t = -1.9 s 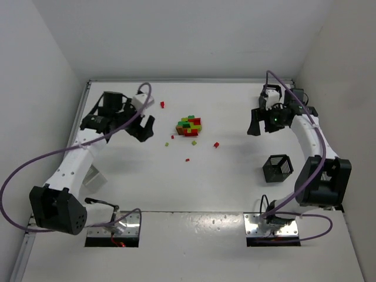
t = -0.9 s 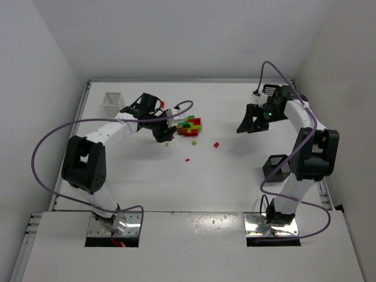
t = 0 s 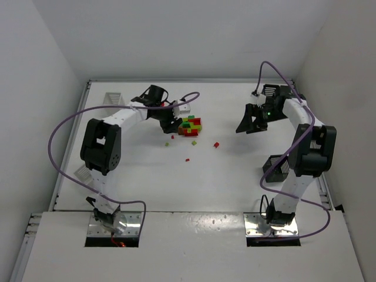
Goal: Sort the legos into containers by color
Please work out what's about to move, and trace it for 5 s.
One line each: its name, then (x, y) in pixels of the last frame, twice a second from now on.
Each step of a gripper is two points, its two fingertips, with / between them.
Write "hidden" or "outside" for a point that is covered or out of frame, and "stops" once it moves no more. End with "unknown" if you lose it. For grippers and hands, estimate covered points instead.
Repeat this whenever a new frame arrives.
brown flat lego plate: (179, 130) (179, 130) (185, 132) (182, 138) (179, 146) (178, 153) (178, 153) (178, 153) (178, 153) (182, 153) (183, 153)
red rounded lego brick: (191, 133) (191, 133) (196, 134) (198, 135) (199, 136) (199, 136) (199, 136) (201, 135) (186, 141) (153, 171) (142, 184)
green and red lego stack: (187, 126) (187, 126) (192, 128) (195, 129) (196, 129) hidden (196, 129) (197, 129) hidden (150, 180) (151, 182)
lime square lego brick: (192, 125) (192, 125) (196, 126) (198, 127) (199, 127) hidden hidden hidden hidden (146, 174) (146, 176)
green and lime lego cluster: (186, 120) (186, 120) hidden hidden (194, 123) hidden hidden hidden hidden (155, 172) (155, 172)
long red lego brick: (194, 121) (194, 121) (200, 123) (202, 124) (203, 125) (203, 125) (203, 125) (204, 124) hidden hidden (139, 172)
lime curved lego brick: (196, 127) (196, 127) (201, 129) (203, 130) (204, 131) (204, 131) (204, 131) (206, 130) hidden (139, 175) (139, 176)
small lime lego tile: (194, 143) (194, 143) (194, 143) (194, 143) (194, 143) (194, 143) (194, 143) (194, 143) (194, 151) hidden (194, 152)
robot's left gripper: (176, 121)/(179, 132) (180, 125)/(181, 134) (184, 128)/(184, 133) (186, 131)/(186, 134) (177, 139)/(178, 148) (187, 122)/(188, 130) (189, 127)/(189, 134) (190, 128)/(191, 129) (179, 133)/(180, 135) (180, 142)/(180, 142) (158, 121)/(163, 130)
robot's right gripper: (236, 132)/(246, 133) (236, 132)/(246, 133) (236, 130)/(245, 131) (234, 130)/(244, 132) (227, 127)/(236, 130) (224, 129)/(233, 131) (225, 129)/(234, 132) (225, 130)/(234, 132) (222, 126)/(229, 130) (218, 128)/(224, 132) (208, 148)/(215, 141)

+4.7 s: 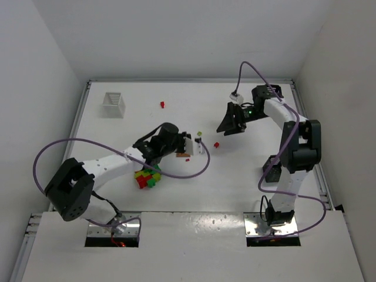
red rounded lego brick: (142, 182) (143, 184) (143, 184) (143, 184) (143, 184) (143, 184) (143, 184) (156, 163) (175, 146) (181, 142) (181, 139)
green and red lego stack: (150, 180) (151, 183) (151, 183) (151, 183) (151, 183) (151, 183) (150, 184) (162, 166) (180, 152) (183, 149) (181, 147)
lime square lego brick: (146, 174) (147, 177) (147, 177) hidden hidden hidden (147, 177) (161, 157) hidden hidden (187, 142)
green and lime lego cluster: (155, 172) (155, 173) (154, 173) (154, 173) (154, 173) (154, 173) (156, 175) (171, 162) (190, 151) (193, 151) (193, 152)
lime curved lego brick: (139, 175) (139, 177) (139, 177) (139, 177) (139, 177) (139, 177) (140, 176) (155, 154) hidden hidden (189, 136)
robot's left gripper: (182, 134)/(182, 137) (156, 138)/(161, 148) (125, 138)/(137, 144) (109, 133)/(122, 134) (111, 133)/(123, 135) (112, 135)/(124, 138) (114, 136)/(125, 139) (123, 133)/(132, 137) (161, 140)/(168, 148) (171, 137)/(180, 141) (167, 135)/(177, 141)
robot's right gripper: (217, 132)/(223, 135) (203, 153)/(209, 143) (175, 170)/(171, 151) (153, 179)/(145, 165) (143, 179)/(137, 169) (145, 179)/(141, 171) (146, 175)/(145, 172) (161, 158)/(160, 155) (186, 143)/(186, 140) (189, 142)/(191, 140) (191, 142)/(193, 141)

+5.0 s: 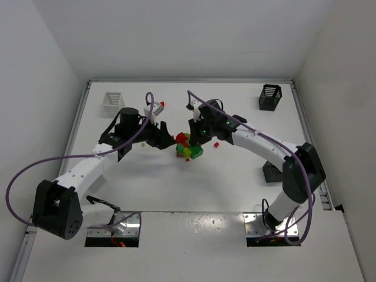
red rounded lego brick: (181, 139) (178, 141) (177, 141) (174, 145) (172, 154) (172, 157) stops
green and red lego stack: (182, 147) (178, 150) (177, 149) (178, 157) (178, 168) (178, 172) stops
lime square lego brick: (187, 142) (184, 143) (183, 143) (178, 152) (183, 169) (185, 175) stops
green and lime lego cluster: (193, 152) (189, 155) (188, 155) (194, 162) (199, 165) stops
long red lego brick: hidden hidden hidden (214, 145) (214, 145) (206, 146) (202, 146) (198, 146) hidden hidden hidden
lime curved lego brick: (189, 136) hidden hidden (202, 137) (203, 137) (198, 145) (197, 149) (194, 151) (189, 155) (187, 158) (183, 149)
long green lego brick: hidden hidden hidden (207, 144) (208, 144) (205, 153) (205, 154) (203, 153) hidden hidden hidden
robot's left gripper: (167, 136)/(176, 141) (171, 136)/(180, 143) (177, 138)/(182, 142) (175, 137)/(180, 141) (173, 144)/(178, 148) (177, 151)/(185, 159) (182, 146)/(189, 151) (184, 146)/(191, 147) (185, 148)/(190, 148) (189, 151)/(193, 151) (189, 149)/(192, 149)
robot's right gripper: (191, 142)/(193, 141) (188, 145)/(190, 145) (186, 145)/(188, 145) (195, 142)/(198, 142) (210, 138)/(213, 138) (202, 152)/(204, 151) (202, 148)/(203, 147) (201, 153)/(202, 150) (196, 159)/(196, 156) stops

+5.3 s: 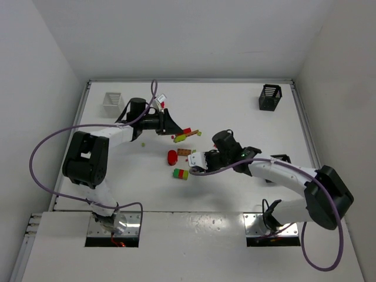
green and lime lego cluster: hidden hidden hidden (198, 164) (198, 164) (198, 164) (198, 164) (200, 161) (203, 159) stops
long red lego brick: (184, 132) (182, 135) (180, 138) (180, 142) (181, 145) (183, 145) (182, 142) (181, 137) (186, 136) (185, 129) (184, 129)
lime curved lego brick: (180, 138) (178, 141) (175, 145) (174, 148) (173, 152) (176, 151) (176, 147) (177, 143) (182, 143) (182, 137) (181, 137)
brown flat lego plate: (192, 133) (190, 137) (188, 140) (187, 144) (187, 147) (188, 151) (190, 154) (189, 157) (181, 162) stops
robot's left gripper: (181, 132)/(184, 132) (180, 137)/(183, 136) (180, 136)/(182, 136) (176, 142)/(176, 143) (176, 144)/(177, 145) (180, 146)/(181, 147) (177, 139)/(179, 140) (177, 136)/(180, 135) (183, 137)/(185, 135) (181, 131)/(182, 129) (180, 130)/(181, 129)
robot's right gripper: (199, 167)/(198, 164) (190, 160)/(192, 151) (187, 152)/(191, 148) (190, 145)/(193, 143) (187, 147)/(188, 145) (188, 152)/(188, 151) (194, 162)/(195, 160) (196, 154)/(200, 150) (186, 149)/(189, 148) (181, 139)/(182, 142) (179, 139)/(180, 140)

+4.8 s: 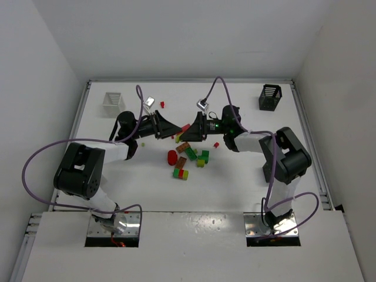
green and red lego stack: (179, 173) (179, 173) (179, 173) (179, 173) (179, 173) (179, 173) (179, 173) (179, 173) (179, 175) (178, 179) (179, 181)
long red lego brick: (184, 129) (183, 126) (179, 121) (168, 140) (163, 149) (163, 149) (163, 149) (163, 148) (163, 148) hidden hidden
lime curved lego brick: (181, 137) (183, 138) (190, 139) hidden hidden (209, 149) hidden hidden hidden hidden hidden
robot's left gripper: (181, 130)/(182, 129) (179, 128)/(180, 127) (176, 122)/(180, 121) (164, 140)/(171, 140) (166, 139)/(175, 142) (171, 160)/(172, 168) (168, 162)/(169, 171) (163, 160)/(165, 168) (166, 163)/(168, 173) (172, 168)/(172, 178) (174, 170)/(174, 180)
robot's right gripper: (179, 138)/(180, 140) (183, 149)/(184, 150) (190, 138)/(194, 136) (205, 149)/(211, 145) (199, 154)/(203, 146) (197, 184)/(199, 173) (185, 182)/(187, 169) (183, 178)/(184, 171) (181, 178)/(182, 173) (182, 183)/(183, 178) (183, 184)/(184, 179)

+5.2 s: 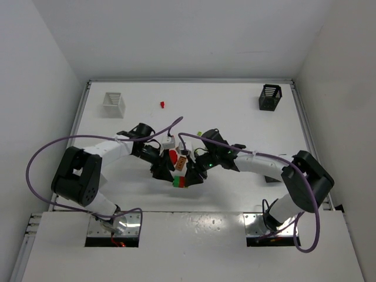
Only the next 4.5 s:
green and red lego stack: (179, 182) (182, 177) (181, 176) (181, 176) (183, 176) (185, 171) (184, 167) stops
lime square lego brick: (187, 183) (189, 178) (189, 178) (189, 177) (191, 176) (193, 173) (192, 169) (196, 170) (196, 171) (192, 169)
robot's left gripper: (175, 171)/(174, 181) (175, 170)/(173, 180) (180, 162)/(180, 173) (181, 166)/(180, 175) (181, 169)/(181, 170) (180, 164)/(180, 178) (181, 162)/(182, 173) (181, 167)/(182, 172) stops
robot's right gripper: (184, 184)/(184, 179) (187, 180)/(188, 175) (185, 178)/(186, 173) (185, 178)/(186, 173) (189, 177)/(190, 172) (192, 172)/(193, 168) (187, 169)/(188, 164) (191, 170)/(192, 165) (194, 166)/(197, 160) (187, 165)/(188, 157)

